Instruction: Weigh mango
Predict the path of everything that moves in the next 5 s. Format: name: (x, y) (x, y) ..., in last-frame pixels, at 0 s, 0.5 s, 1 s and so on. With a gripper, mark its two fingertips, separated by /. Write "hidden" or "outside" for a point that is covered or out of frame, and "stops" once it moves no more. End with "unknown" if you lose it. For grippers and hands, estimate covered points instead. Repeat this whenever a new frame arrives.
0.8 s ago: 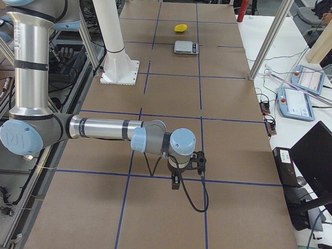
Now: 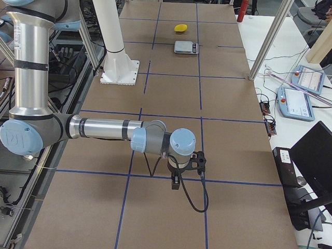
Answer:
yellow mango: (181, 28) (181, 28) (181, 28) (181, 28) (181, 28) (181, 28) (181, 25) (186, 23) (187, 29) (186, 39) (186, 40)
robot's left gripper: outside (187, 5)/(187, 10) (185, 18)/(186, 23) (183, 24)/(184, 29) (182, 28)/(183, 33) (182, 29)/(183, 34) (183, 25)/(183, 29) (189, 23)/(190, 27) (188, 34)/(189, 37) (187, 40)/(188, 44) (188, 43)/(189, 46)

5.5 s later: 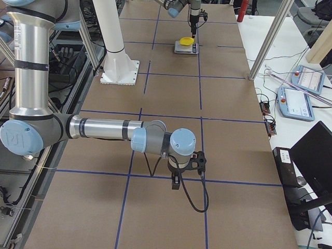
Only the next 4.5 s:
robot's left gripper: (192, 35)/(193, 41) (199, 14)/(198, 20) outside/(196, 3) outside/(189, 2) outside/(185, 3) outside/(184, 1) stops

